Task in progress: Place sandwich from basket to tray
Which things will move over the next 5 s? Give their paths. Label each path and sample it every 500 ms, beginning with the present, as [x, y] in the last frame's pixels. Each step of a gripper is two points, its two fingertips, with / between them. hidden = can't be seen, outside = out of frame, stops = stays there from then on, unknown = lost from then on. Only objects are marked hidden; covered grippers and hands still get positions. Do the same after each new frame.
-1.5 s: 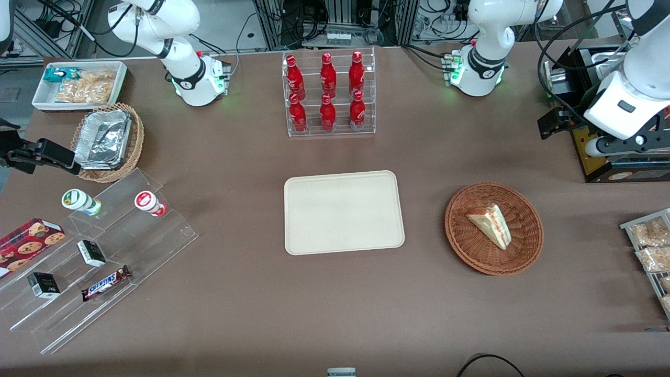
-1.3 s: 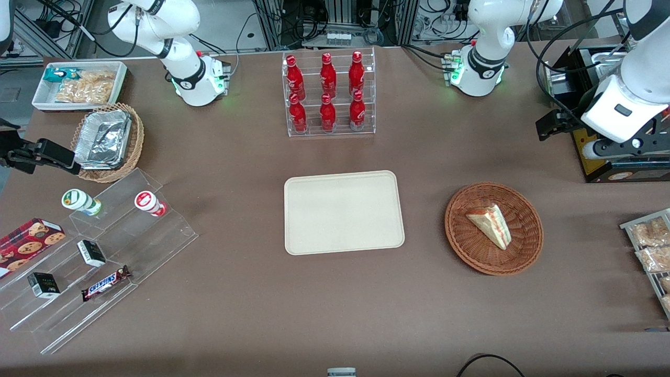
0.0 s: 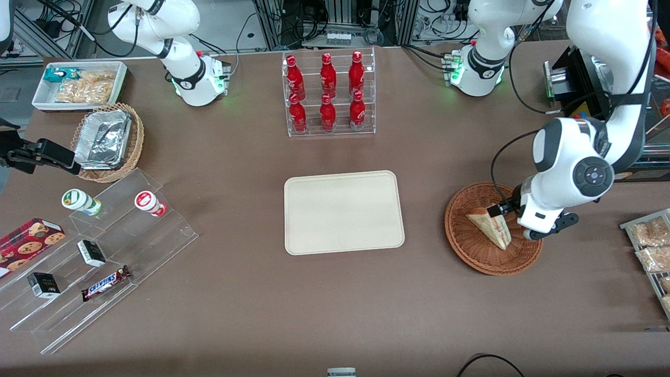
triangular sandwich: [491, 225] [491, 225] [491, 225] [490, 226] [488, 227] [473, 227] [402, 221] [377, 217] [352, 212] [347, 210] [347, 209]
gripper: [493, 211]/[520, 199] [487, 216]/[508, 198] [483, 224]/[502, 204] [483, 228]/[501, 207] [484, 223]/[491, 216] [470, 215]/[474, 213] [396, 201]/[400, 200] [357, 198]/[362, 197] [344, 197]/[352, 196] [344, 217]/[372, 214] [385, 226]/[418, 217]

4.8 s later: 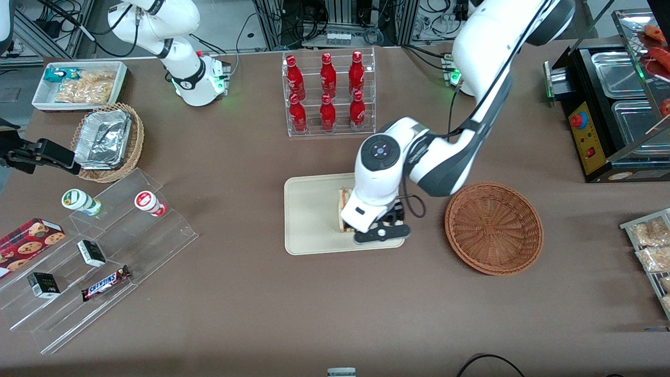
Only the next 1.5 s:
gripper: [358, 230]/[390, 224] [438, 207]/[473, 193] [519, 164]/[562, 155] [543, 128]/[588, 124]

